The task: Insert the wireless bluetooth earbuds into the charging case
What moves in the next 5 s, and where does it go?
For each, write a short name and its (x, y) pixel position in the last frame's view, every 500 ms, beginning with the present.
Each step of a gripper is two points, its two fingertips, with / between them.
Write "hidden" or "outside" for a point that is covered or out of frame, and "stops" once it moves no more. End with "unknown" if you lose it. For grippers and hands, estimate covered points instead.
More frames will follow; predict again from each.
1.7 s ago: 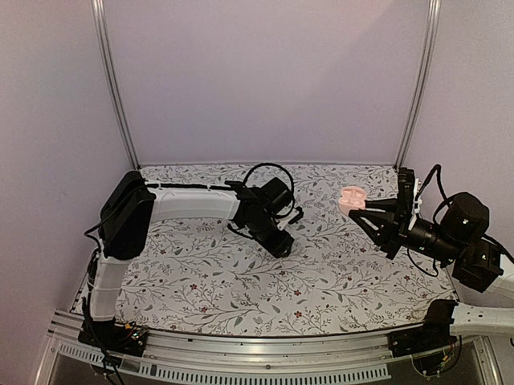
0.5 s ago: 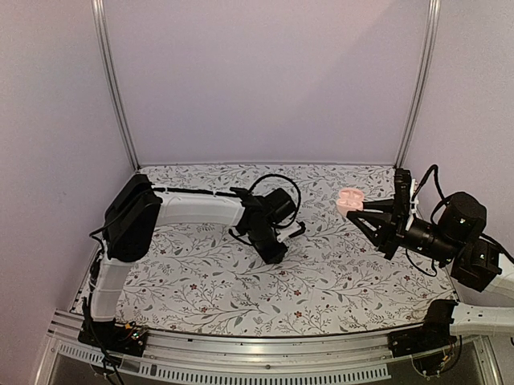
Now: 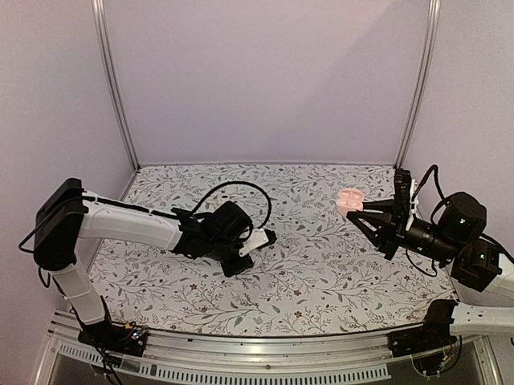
robot's left gripper: (246, 255)/(251, 267) (263, 228)/(279, 241) (253, 263)/(267, 268) (252, 266)/(269, 274) (235, 261)/(252, 270) (238, 247)/(254, 259) (249, 189)/(276, 210) (250, 244)/(264, 261) (257, 255)/(266, 268) (262, 259)/(268, 267) (261, 263)/(265, 267)

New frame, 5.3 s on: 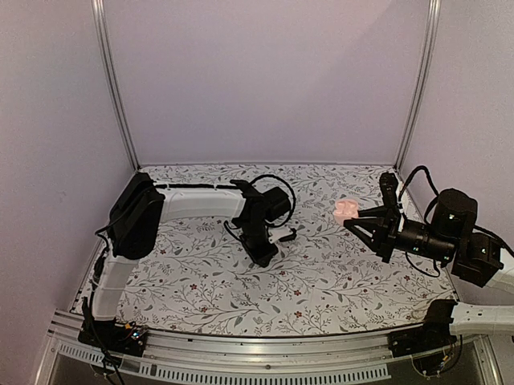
pink charging case: (345, 211) (337, 207) (321, 197) (296, 203) (294, 202) (294, 205) (295, 204) (298, 201) (299, 195) (299, 192) (300, 190)
pink earbud: hidden hidden hidden (271, 179) (299, 204) (301, 200) (304, 199) (307, 197) (308, 191) (310, 187) (310, 185)
robot's left gripper: (263, 263)/(265, 266) (265, 229)/(267, 231) (253, 163)/(255, 167) (271, 174)/(273, 180) (302, 205)/(303, 210) (302, 198)/(303, 203) (306, 200)/(308, 204) (308, 197)/(310, 201) (309, 190)/(311, 195) (312, 188)/(314, 192) (311, 185)/(313, 189)
robot's right gripper: (345, 221)/(348, 216) (336, 218)/(339, 212) (319, 207)/(321, 200) (296, 214)/(297, 206) (294, 215)/(295, 206) (295, 217)/(295, 208) (295, 217)/(295, 208) (297, 214)/(297, 205) (300, 208)/(300, 198) (299, 205)/(299, 196) (298, 202)/(299, 194)

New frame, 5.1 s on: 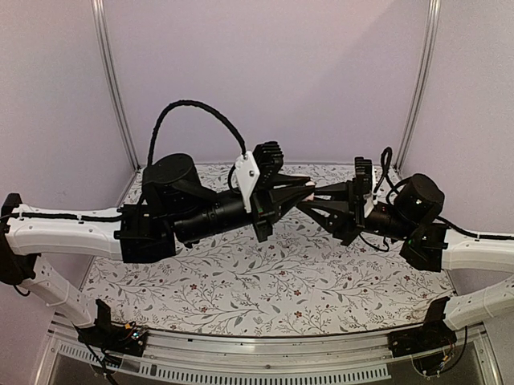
pink earbud: (310, 184) (311, 185) (309, 185) (308, 187) (307, 190) (306, 192) (305, 193) stops
robot's left gripper: (311, 185)/(313, 189) (310, 186)/(312, 190) (309, 185)/(311, 189) (308, 187)/(310, 191) (307, 190)/(309, 193) (304, 189)/(306, 193) (305, 194)/(307, 197) (303, 196)/(305, 199) stops

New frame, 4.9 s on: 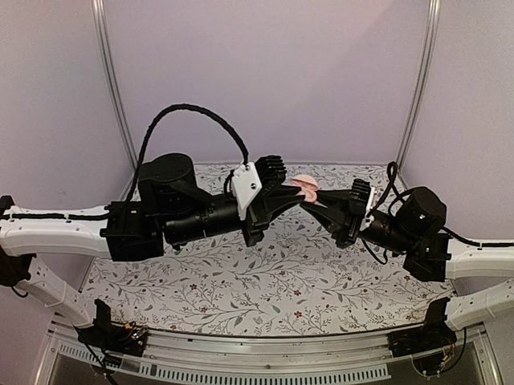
pink charging case: (303, 189) (303, 189) (302, 190) (303, 197) (301, 215) (298, 228) (296, 235) (294, 237) (290, 239) stops
pink earbud: (301, 193) (300, 193) (300, 196) (303, 202) (301, 222) (300, 235) (298, 243) (297, 244) (295, 246) stops
robot's left gripper: (301, 193)/(302, 197) (300, 192)/(305, 205) (297, 186)/(308, 212) (263, 150)/(287, 205) (276, 183)/(284, 247) (286, 190)/(292, 252) (289, 192)/(294, 254) (291, 193)/(297, 255) (290, 192)/(296, 253) (293, 194)/(299, 254) (297, 195)/(304, 253)
robot's right gripper: (301, 203)/(305, 194) (300, 203)/(304, 193) (300, 203)/(303, 194) (304, 210)/(306, 201) (303, 229)/(302, 219) (303, 241)/(300, 231) (301, 249)/(298, 239) (299, 251)/(296, 241) (295, 255)/(292, 245) stops

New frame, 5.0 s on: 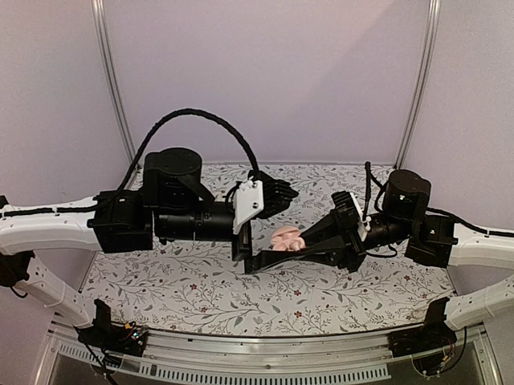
pink charging case: (288, 241) (288, 239) (288, 237) (288, 236) (288, 234) (288, 232) (291, 229) (300, 224) (330, 196) (337, 194) (335, 198)
pink earbud: (293, 246) (293, 244) (293, 241) (294, 240) (295, 238) (295, 234) (298, 230) (305, 228) (335, 197) (342, 195) (340, 199)
robot's left gripper: (297, 195)/(304, 253) (299, 198)/(307, 252) (302, 199)/(308, 251) (304, 201)/(311, 250) (308, 206)/(314, 250) (309, 206)/(316, 246) (305, 193)/(313, 238) (288, 174)/(298, 222) (258, 168)/(279, 188) (262, 222)/(279, 236) (264, 235)/(285, 251)
robot's right gripper: (292, 256)/(290, 246) (292, 254)/(289, 244) (292, 253)/(289, 243) (292, 253)/(290, 243) (292, 251)/(289, 241) (292, 248)/(290, 239) (296, 244)/(293, 235) (300, 239)/(297, 231) (332, 198)/(333, 192) (338, 203)/(340, 198) (335, 207)/(337, 202)

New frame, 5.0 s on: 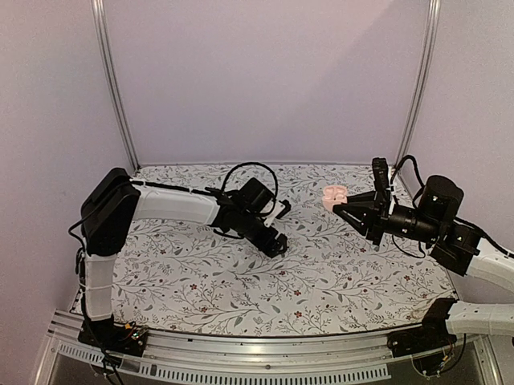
robot's left gripper: (265, 235)/(285, 251) (261, 235)/(282, 252) (264, 219)/(285, 236) (264, 216)/(280, 227) (279, 213)/(290, 220) (281, 224)/(290, 229) (283, 230)/(286, 233) (261, 255)/(263, 260) (244, 232)/(251, 254) (222, 211)/(244, 234) (224, 232)/(244, 254)

